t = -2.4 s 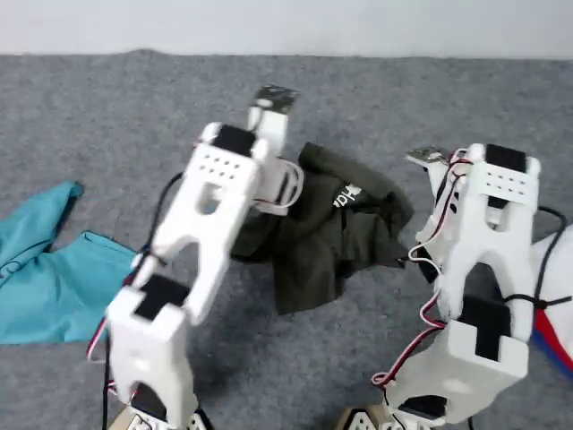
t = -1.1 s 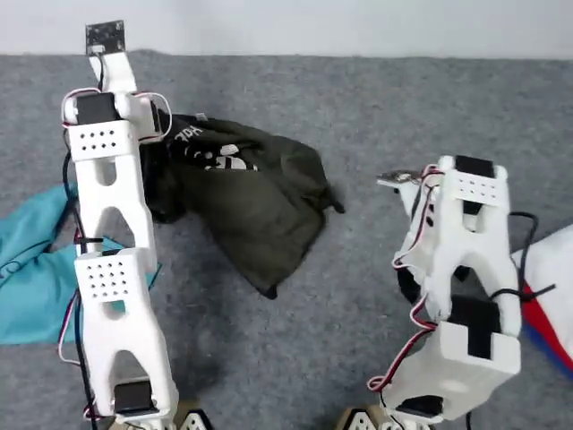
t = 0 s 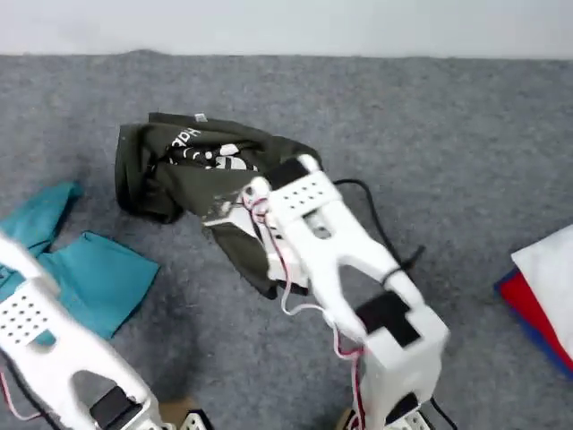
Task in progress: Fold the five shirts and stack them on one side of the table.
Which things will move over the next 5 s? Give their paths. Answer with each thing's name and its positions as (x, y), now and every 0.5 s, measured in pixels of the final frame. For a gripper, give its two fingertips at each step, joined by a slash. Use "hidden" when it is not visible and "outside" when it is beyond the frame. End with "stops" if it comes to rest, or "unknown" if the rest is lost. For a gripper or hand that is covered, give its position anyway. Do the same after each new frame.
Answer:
dark green printed T-shirt: (231, 191) (231, 191) (231, 192) (231, 193) (231, 193) (231, 193) (232, 191) (240, 194) (249, 197) (273, 206) (287, 208)
left gripper: outside (11, 226)/(0, 246) (80, 254)/(56, 268) (116, 293)/(81, 308) (121, 301)/(83, 316) (109, 306)/(72, 321) (105, 308)/(68, 322) (107, 311)/(69, 324) (110, 314)/(71, 326) stops
right gripper: (301, 295)/(317, 270) (288, 285)/(298, 270) (292, 279)/(297, 274) (307, 261)/(322, 245) (281, 284)/(301, 258) (263, 304)/(284, 278) (278, 281)/(286, 274) (311, 270)/(315, 267) (345, 263)/(350, 260) (401, 268)/(407, 266) (416, 257)/(422, 255)

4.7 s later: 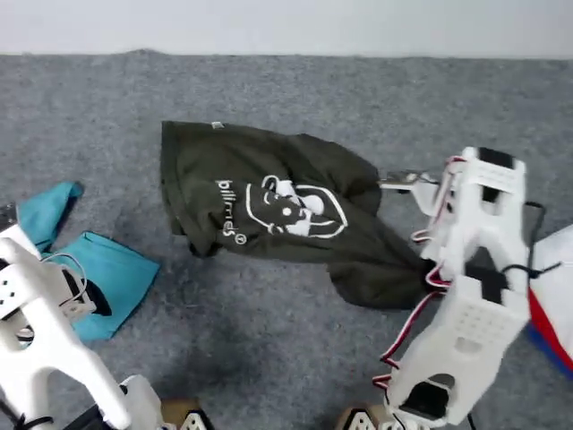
dark green printed T-shirt: (286, 211) (287, 207) (289, 208) (295, 211) (292, 208) (289, 205) (288, 203) stops
left gripper: (111, 315)/(72, 327) (111, 315)/(72, 327) (111, 315)/(72, 327) (111, 315)/(72, 327) (111, 315)/(72, 327) (111, 315)/(72, 327) (139, 302)/(100, 312) (186, 281)/(146, 288) (222, 262)/(185, 267) (214, 258)/(193, 261) (206, 254)/(201, 254)
right gripper: (430, 272)/(435, 271) (407, 247)/(413, 245) (415, 232)/(420, 229) (439, 214)/(469, 211) (403, 250)/(434, 239) (367, 285)/(399, 268) (358, 289)/(385, 272) (367, 271)/(386, 260) (375, 256)/(386, 250) (377, 253)/(385, 249) (380, 250)/(385, 248)

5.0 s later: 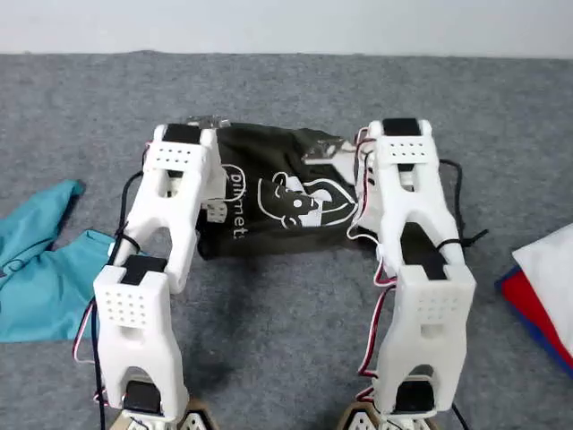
dark green printed T-shirt: (288, 199) (283, 225) (278, 251) (277, 262) (277, 262) (277, 262) (286, 262) (297, 260) (307, 257) stops
left gripper: (206, 254)/(201, 254) (181, 284)/(175, 285) (155, 315)/(149, 315) (152, 312)/(115, 321) (118, 319)/(85, 331) (119, 321)/(86, 332) (124, 331)/(95, 342) (124, 331)/(95, 342) (124, 331)/(95, 342) (124, 334)/(97, 343) (125, 339)/(99, 344)
right gripper: (380, 250)/(385, 248) (385, 293)/(391, 291) (391, 336)/(396, 334) (403, 332)/(432, 325) (385, 234)/(416, 224) (355, 211)/(384, 193) (391, 189)/(397, 186) (407, 180)/(419, 180) (423, 172)/(442, 174) (424, 170)/(443, 172) (415, 172)/(429, 173)

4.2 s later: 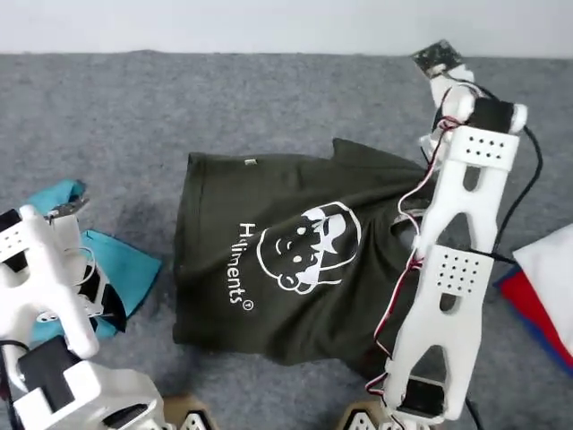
dark green printed T-shirt: (311, 256) (310, 257) (309, 259) (308, 260) (301, 275) (299, 280) (300, 280) (302, 279) (315, 261) (343, 219) (344, 223)
left gripper: (124, 331)/(95, 342) (124, 336)/(98, 343) (125, 341)/(100, 345) (126, 347)/(103, 346) stops
right gripper: (430, 168)/(451, 171) (421, 171)/(437, 172) (412, 173)/(423, 173) (403, 176)/(409, 175) (392, 245)/(398, 243) (387, 264)/(393, 262) (385, 251)/(392, 249) (386, 234)/(393, 232) (399, 200)/(406, 199) (416, 163)/(426, 162) (410, 195)/(436, 195)

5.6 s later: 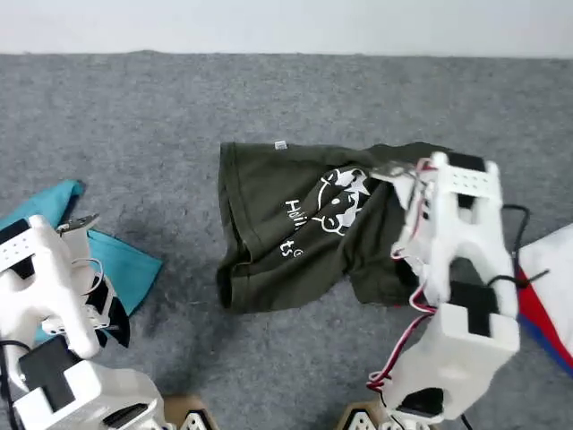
dark green printed T-shirt: (345, 223) (345, 223) (345, 223) (346, 224) (349, 231) (352, 237) (352, 238) (352, 239) (344, 243) (324, 254) (312, 253)
left gripper: (126, 347)/(103, 346) (126, 347)/(103, 346) (126, 347)/(103, 346) (126, 347)/(103, 346) (136, 342)/(113, 340) (189, 319)/(156, 307) (231, 310)/(198, 296) (236, 315)/(219, 307) (209, 319)/(204, 317) (164, 332)/(159, 331) (157, 319)/(151, 318)
right gripper: (410, 282)/(439, 278) (415, 291)/(439, 288) (420, 299)/(438, 296) (426, 302)/(435, 300) (461, 316)/(466, 317) (485, 326)/(489, 328) (484, 326)/(488, 328) (481, 326)/(485, 327) (477, 328)/(481, 330) (470, 334)/(475, 336) (504, 334)/(515, 345)

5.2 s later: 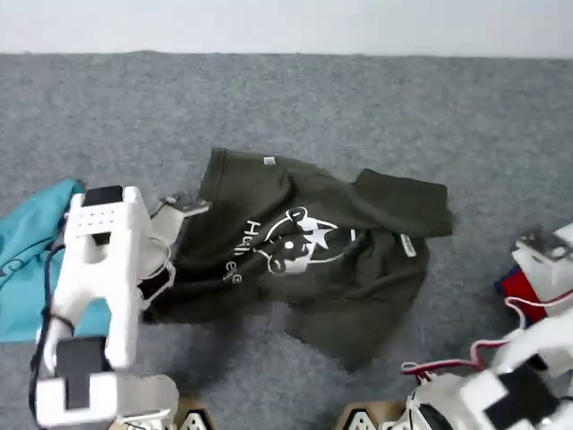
dark green printed T-shirt: (307, 252) (308, 249) (303, 254) (303, 254) (303, 254) (302, 255) (302, 256) (303, 257) (303, 261) stops
left gripper: (156, 314)/(149, 312) (171, 295)/(159, 296) (189, 320)/(149, 315) (189, 321)/(149, 316) (190, 310)/(150, 307) (174, 305)/(136, 304) (172, 305)/(134, 305) (177, 309)/(139, 308) (202, 329)/(163, 323) (211, 344)/(173, 334) (202, 349)/(167, 339)
right gripper: (519, 333)/(533, 348) (486, 304)/(514, 314) (414, 306)/(448, 302) (366, 353)/(395, 333) (348, 368)/(373, 343) (340, 357)/(357, 341) (348, 354)/(354, 350) (381, 360)/(387, 357) (398, 368)/(404, 366) (407, 373)/(413, 371) (407, 373)/(413, 371)

